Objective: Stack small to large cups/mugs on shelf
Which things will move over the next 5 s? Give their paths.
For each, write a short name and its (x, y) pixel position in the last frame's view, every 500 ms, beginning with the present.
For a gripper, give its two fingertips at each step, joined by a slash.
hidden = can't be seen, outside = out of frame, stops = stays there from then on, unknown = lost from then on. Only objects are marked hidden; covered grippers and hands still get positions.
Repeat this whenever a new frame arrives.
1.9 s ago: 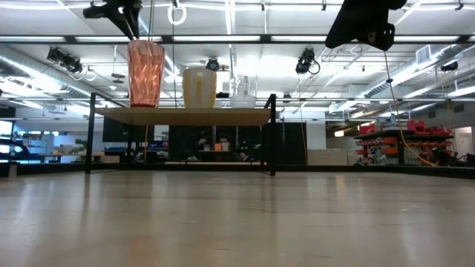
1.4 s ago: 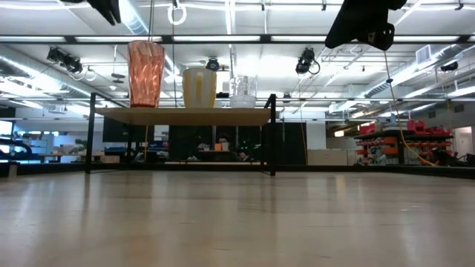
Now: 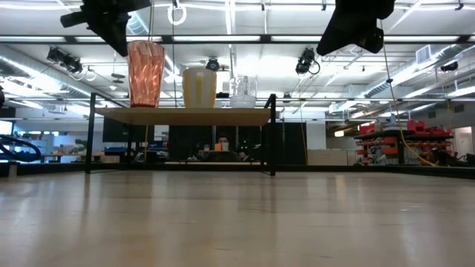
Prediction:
robot's left gripper: (125, 57)/(126, 57) (132, 61)/(132, 61) (137, 63)/(138, 63) (140, 66)/(141, 65) (146, 50)/(147, 49) (165, 4)/(166, 3) outside outside outside outside outside
robot's right gripper: (320, 55)/(320, 56) (320, 54)/(321, 55) (320, 54)/(321, 56) (321, 54)/(321, 55) (332, 41)/(332, 42) outside outside outside outside outside outside

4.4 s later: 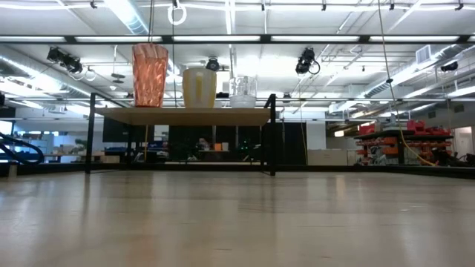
robot's left gripper: outside outside outside outside outside outside outside outside (89, 34)/(85, 31) stops
robot's right gripper: outside outside outside outside outside outside outside (367, 29)/(367, 30) (362, 74)/(361, 75) stops

